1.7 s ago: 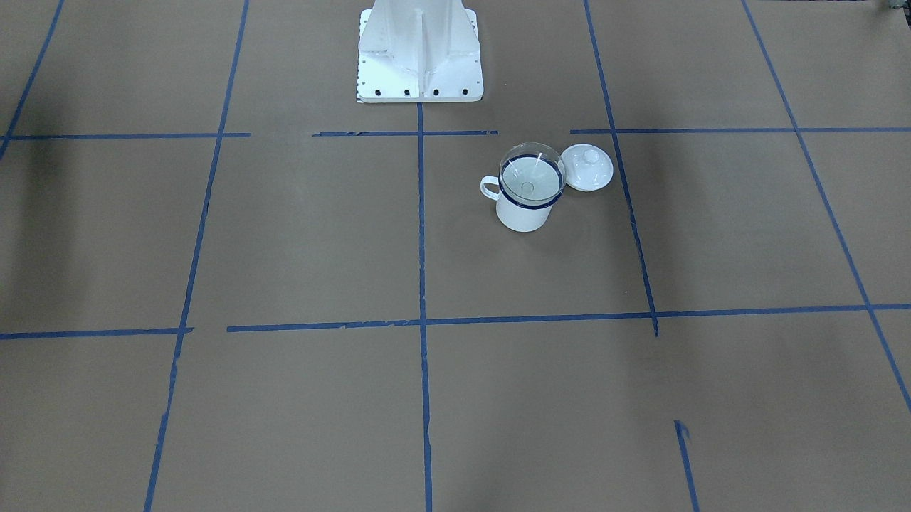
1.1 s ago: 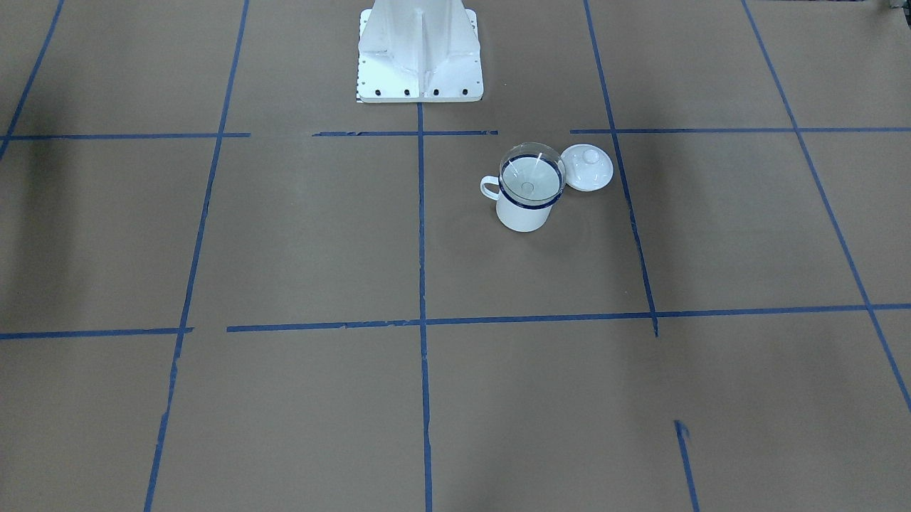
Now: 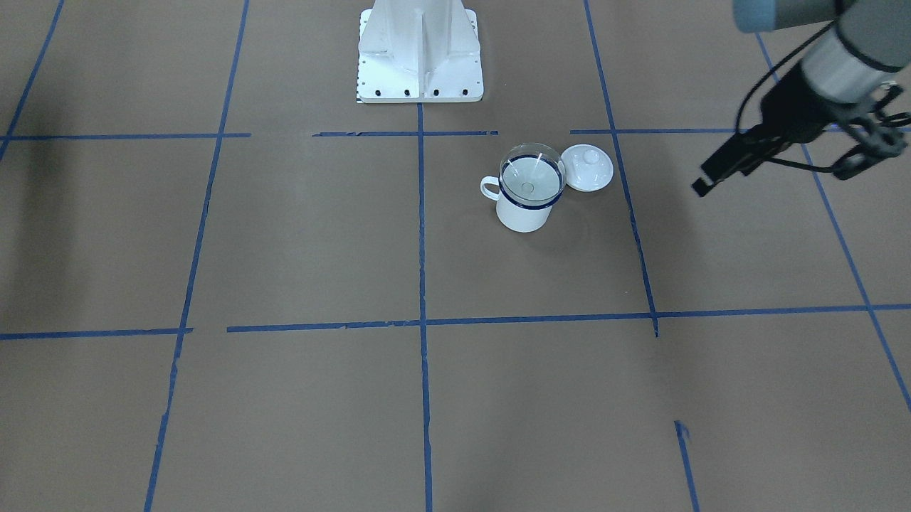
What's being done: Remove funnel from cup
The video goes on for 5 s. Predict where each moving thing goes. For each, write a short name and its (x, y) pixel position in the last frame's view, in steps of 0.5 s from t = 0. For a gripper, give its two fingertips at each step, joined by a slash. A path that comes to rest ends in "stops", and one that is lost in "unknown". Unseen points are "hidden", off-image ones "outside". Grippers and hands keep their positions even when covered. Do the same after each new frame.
clear funnel: (531, 174) (531, 174) (531, 174) (531, 174) (533, 174) (547, 189) (576, 235) (589, 283) (596, 331) (592, 367) (587, 365)
robot's left gripper: (735, 174)/(694, 193) (581, 163)/(541, 189) (528, 165)/(492, 194) (532, 178)/(504, 203) (523, 188)/(512, 199) (525, 205)/(524, 207) (552, 232)/(550, 233) (583, 329)/(582, 329) (598, 370)/(597, 370) (585, 370)/(584, 371) (575, 365)/(573, 366)

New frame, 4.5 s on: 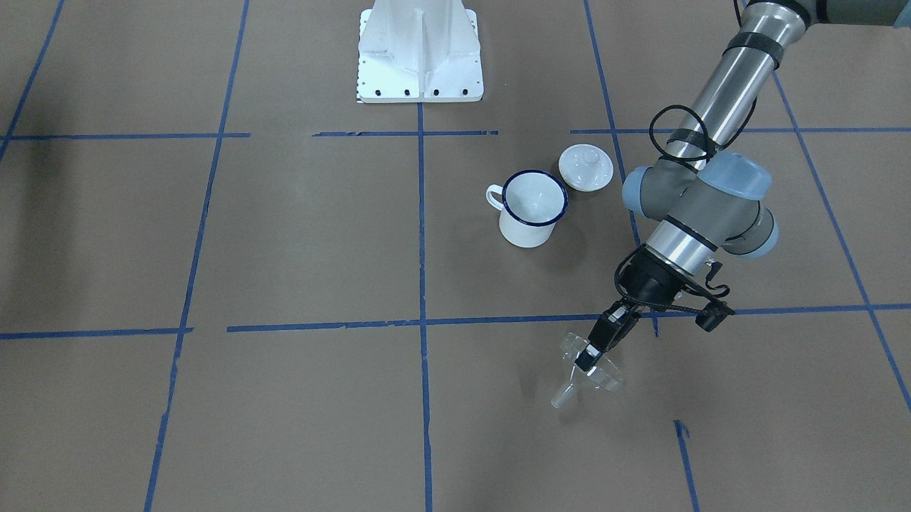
robot's left gripper: (583, 370)/(583, 370) (576, 364)/(573, 366) (584, 339)/(561, 353) (600, 300)/(569, 318) (646, 220)/(610, 240) (622, 159)/(589, 183) (604, 142)/(574, 165) (596, 151)/(569, 170) (601, 154)/(575, 171) stops

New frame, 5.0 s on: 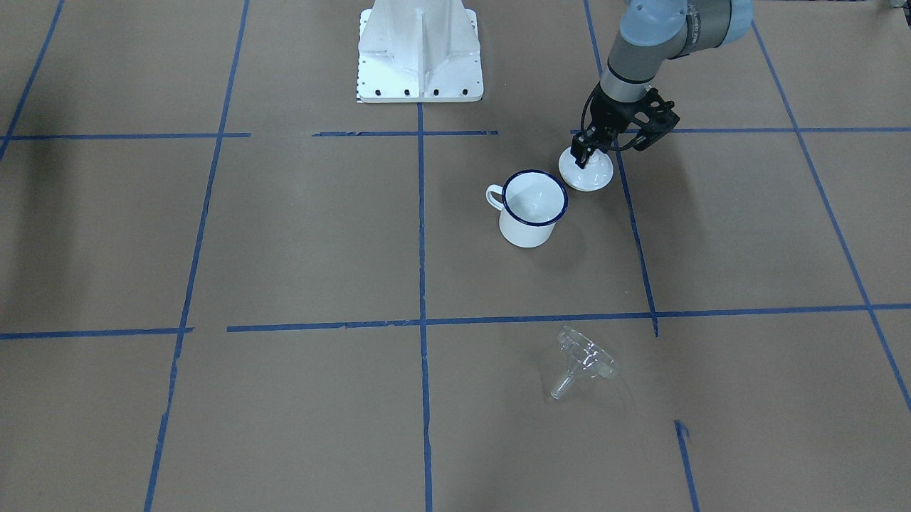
white round lid: (585, 166) (587, 158) (581, 154) (560, 161) (543, 169) (538, 178) (534, 185) (534, 188) stops
robot's left gripper: (600, 153)/(579, 168) (593, 153)/(581, 161) (609, 121)/(596, 129) (568, 138)/(554, 148) (548, 161)/(534, 172) (544, 167)/(530, 177) (547, 175)/(533, 185) (548, 180)/(533, 190) (547, 182)/(532, 193) stops

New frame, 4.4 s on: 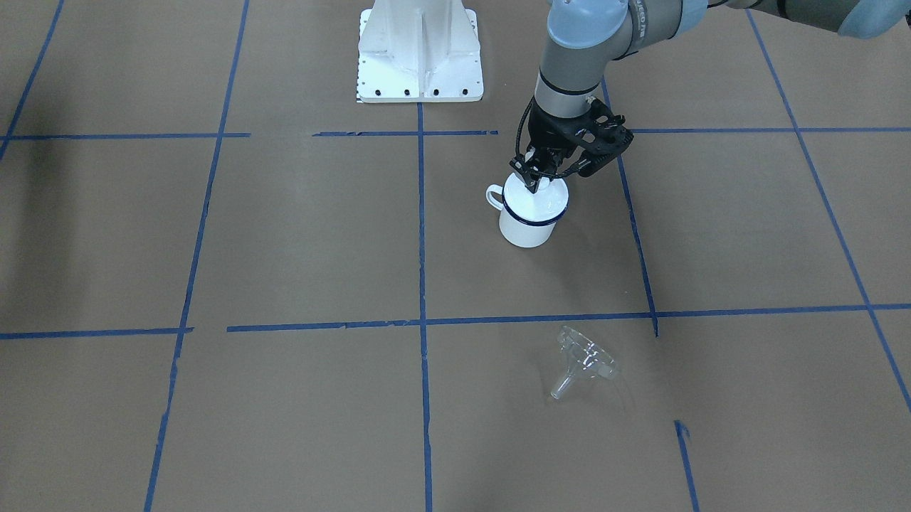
robot's left gripper: (546, 182)/(532, 192) (547, 179)/(529, 193) (572, 174)/(531, 198) (700, 203)/(651, 217) (892, 210)/(833, 214) outside outside outside outside stops

